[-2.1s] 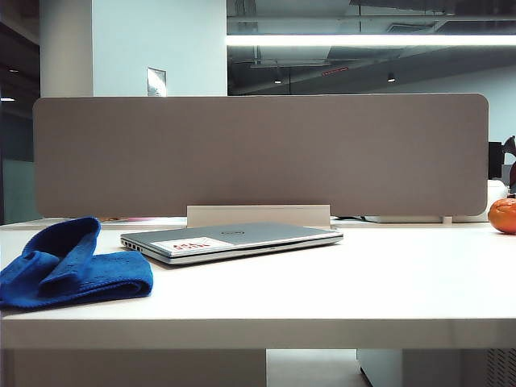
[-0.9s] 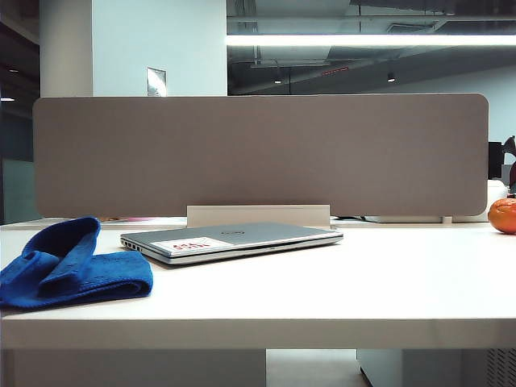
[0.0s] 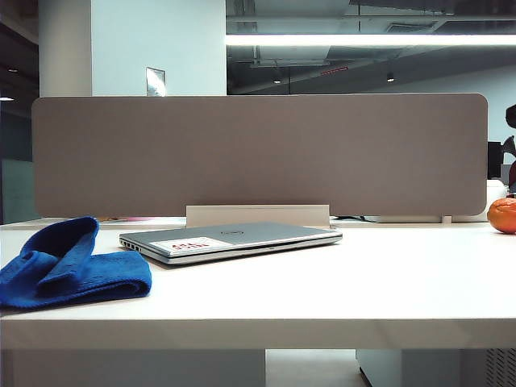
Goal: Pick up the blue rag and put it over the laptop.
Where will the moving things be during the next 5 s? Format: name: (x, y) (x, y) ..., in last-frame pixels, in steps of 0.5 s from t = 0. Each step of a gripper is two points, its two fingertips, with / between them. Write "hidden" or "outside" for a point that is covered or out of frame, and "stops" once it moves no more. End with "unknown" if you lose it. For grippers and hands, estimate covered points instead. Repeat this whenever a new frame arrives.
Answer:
blue rag: (74, 268) (74, 268) (74, 268) (74, 268) (74, 268) (72, 268) (71, 269) (74, 256) (87, 220) (161, 158) (181, 154)
robot's left gripper: outside outside outside (25, 238)/(74, 227) (26, 236)/(74, 228) (8, 243)/(57, 242) (6, 271)/(54, 271) (31, 276)/(35, 276) (89, 179)/(90, 179) (156, 103)/(157, 102) (179, 112)/(180, 112)

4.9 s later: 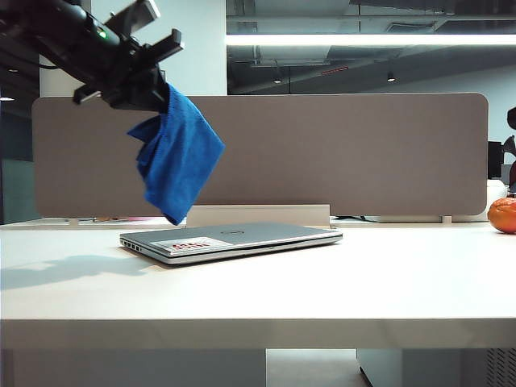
blue rag: (177, 152) (213, 173) (215, 197) (195, 214) (190, 218) (189, 223) stops
robot's left gripper: (176, 111)/(177, 110) (212, 133)/(213, 133) (211, 179)/(212, 179) (173, 202)/(175, 202) (144, 206)/(188, 210) (144, 154)/(162, 155) (132, 158)/(132, 159) (99, 119)/(100, 119) (37, 68)/(38, 68) outside outside

